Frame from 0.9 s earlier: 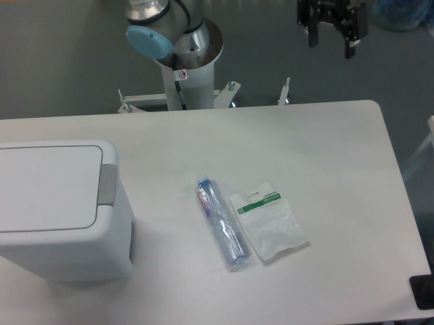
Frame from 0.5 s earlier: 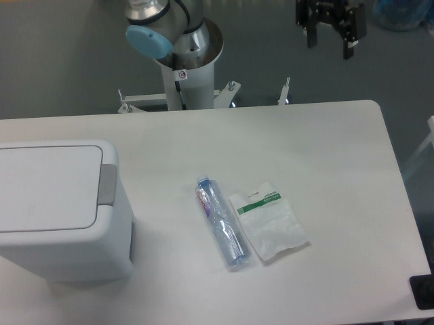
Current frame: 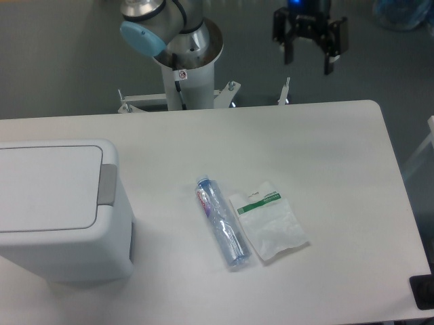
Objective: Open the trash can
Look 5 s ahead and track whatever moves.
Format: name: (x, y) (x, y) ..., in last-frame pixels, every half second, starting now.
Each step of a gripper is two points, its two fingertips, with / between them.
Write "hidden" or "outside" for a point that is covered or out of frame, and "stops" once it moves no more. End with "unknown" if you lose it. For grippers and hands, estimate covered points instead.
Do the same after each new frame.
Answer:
gripper: (330, 71)/(294, 61) (279, 100)/(233, 94) (228, 146)/(179, 139) (190, 186)/(138, 180) (176, 194)/(125, 187) (170, 195)/(120, 188) (168, 195)/(118, 188) (165, 196)/(116, 188) (165, 195)/(115, 188) (210, 183)/(155, 176) (313, 153)/(261, 158)

